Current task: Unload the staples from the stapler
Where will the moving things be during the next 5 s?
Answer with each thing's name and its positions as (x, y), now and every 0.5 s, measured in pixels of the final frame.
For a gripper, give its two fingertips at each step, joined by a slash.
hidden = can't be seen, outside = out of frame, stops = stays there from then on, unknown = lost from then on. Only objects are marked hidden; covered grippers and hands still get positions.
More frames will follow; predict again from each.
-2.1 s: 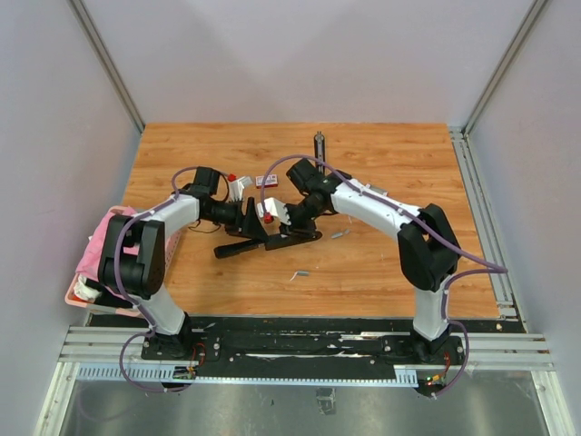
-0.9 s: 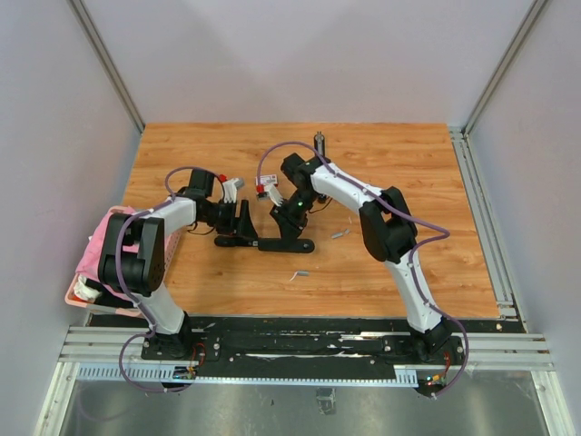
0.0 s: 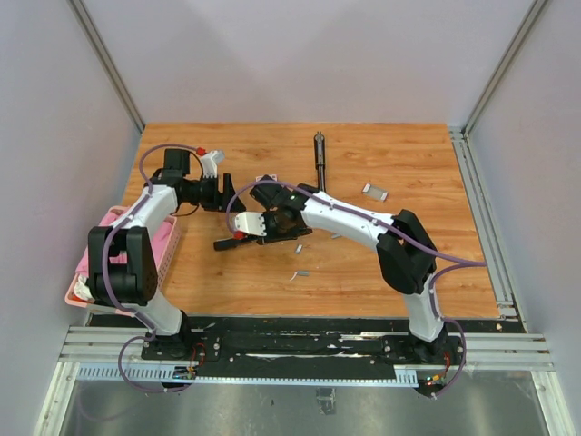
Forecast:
black stapler: (263, 239) (264, 233) (260, 232) (259, 231) (259, 231) (260, 232) (261, 232) (261, 232) (260, 232) (255, 234) (252, 233)
robot's left gripper: (233, 207)/(246, 208) (239, 198)/(249, 202) (252, 199)/(259, 207) (254, 218)/(257, 225) (256, 222)/(258, 225) (257, 224)/(258, 227) (258, 223)/(258, 225) (257, 223)/(259, 224) (257, 222)/(260, 223) (255, 225)/(260, 226) (248, 225)/(254, 226)
robot's right gripper: (285, 237)/(283, 229) (286, 228)/(283, 220) (276, 225)/(273, 217) (280, 222)/(277, 215) (279, 223)/(276, 216) (280, 224)/(277, 216) (280, 223)/(277, 215) (280, 223)/(278, 214) (282, 223)/(280, 213) (282, 226)/(280, 215) (276, 220)/(275, 204)

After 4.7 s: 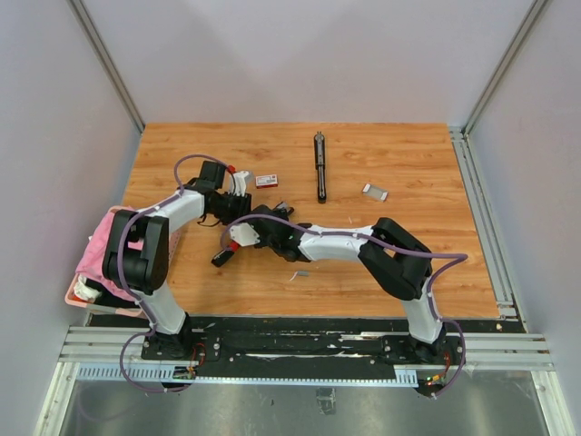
black stapler: (253, 234) (251, 232) (268, 219) (276, 204) (280, 191) (285, 179) (287, 174) (289, 169) stops
robot's left gripper: (250, 227)/(255, 228) (251, 225)/(257, 226) (266, 212)/(273, 214) (278, 191)/(285, 192) (278, 177)/(285, 177) (282, 170)/(289, 169) (282, 163)/(289, 162) (283, 161)/(292, 159) (283, 156)/(302, 152) (236, 125)/(271, 122) (179, 199)/(215, 207)
robot's right gripper: (278, 224)/(276, 210) (284, 211)/(285, 194) (338, 181)/(347, 165) (366, 171)/(380, 157) (367, 175)/(380, 161) (368, 174)/(382, 160) (368, 174)/(383, 160) (367, 174)/(382, 159) (371, 176)/(390, 159) (389, 179)/(413, 169) (394, 182)/(416, 180)

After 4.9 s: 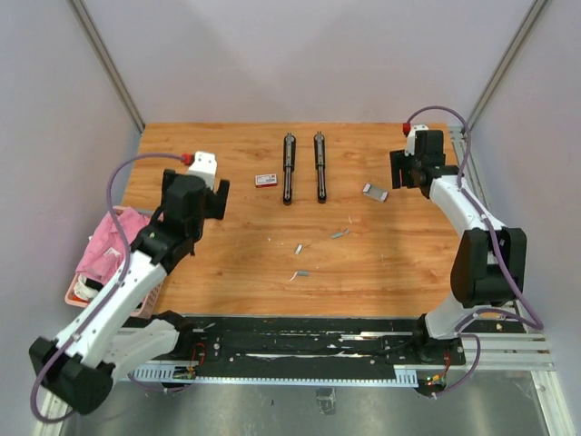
small grey staple box tray: (375, 192) (375, 192) (375, 192) (375, 192) (375, 198) (374, 212) (372, 221) (372, 221) (371, 221) hidden hidden
robot's left gripper: (179, 188)/(215, 194) (197, 224)/(228, 239) (198, 223)/(229, 238) (197, 223)/(228, 238) (193, 223)/(225, 237) stops
robot's right gripper: (396, 180)/(418, 177) (383, 188)/(404, 187) (380, 188)/(397, 188) (380, 195)/(391, 195) (383, 197)/(387, 197) (383, 212)/(387, 212) (381, 214)/(387, 213) (367, 202)/(376, 196) (330, 205)/(333, 194) (327, 228)/(327, 217) (299, 251)/(298, 238)

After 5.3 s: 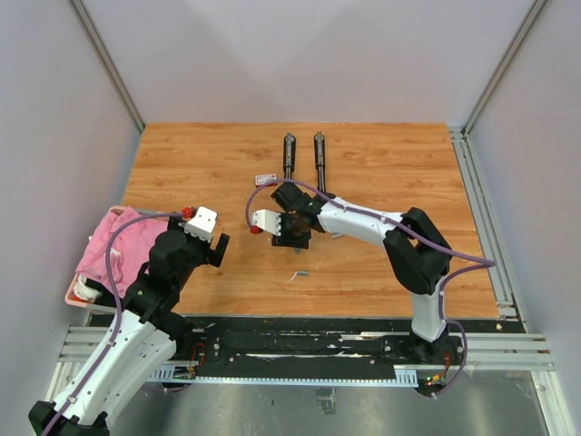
robot's right gripper: (294, 246)/(294, 233) (292, 229)/(290, 215) (297, 243)/(294, 230) (297, 243)/(293, 231) (298, 247)/(294, 236) (298, 247)/(296, 241) (297, 245)/(296, 242) (301, 235)/(301, 233) (308, 233)/(307, 226) (312, 247)/(307, 233) (304, 245)/(299, 229)

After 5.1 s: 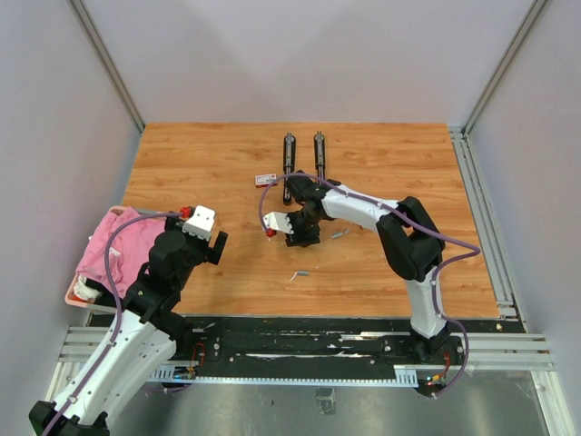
silver staple strip: hidden hidden hidden hidden hidden hidden hidden (308, 223) (315, 222) (346, 208) (368, 207)
robot's right gripper: (303, 246)/(298, 233) (302, 246)/(299, 238) (302, 244)/(300, 238) (304, 238)/(304, 233) (306, 227)/(308, 220) (305, 225)/(307, 219) (306, 225)/(308, 221) (307, 222)/(307, 222) (312, 218)/(313, 217) (339, 198)/(340, 198) (368, 204)/(369, 204)

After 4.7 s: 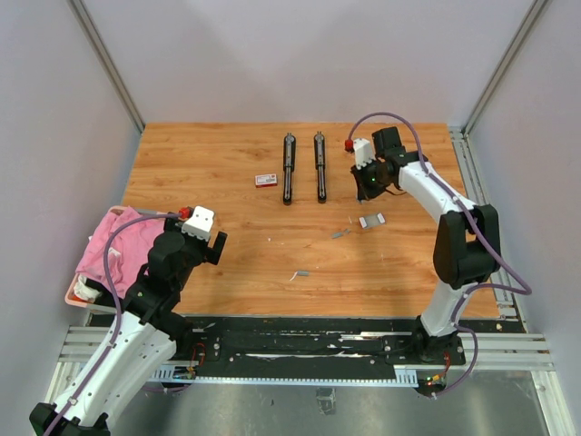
silver staple strip: (361, 202) (373, 212) (373, 219) stops
robot's right gripper: (359, 198)/(360, 197) (371, 206)/(372, 205) (372, 215)/(372, 215) (371, 218)/(372, 218) (370, 220)/(371, 220) (368, 221)/(369, 221) (367, 221)/(368, 221) (367, 216)/(371, 214) (358, 216)/(374, 210) (358, 222)/(370, 217) (359, 223)/(368, 220)

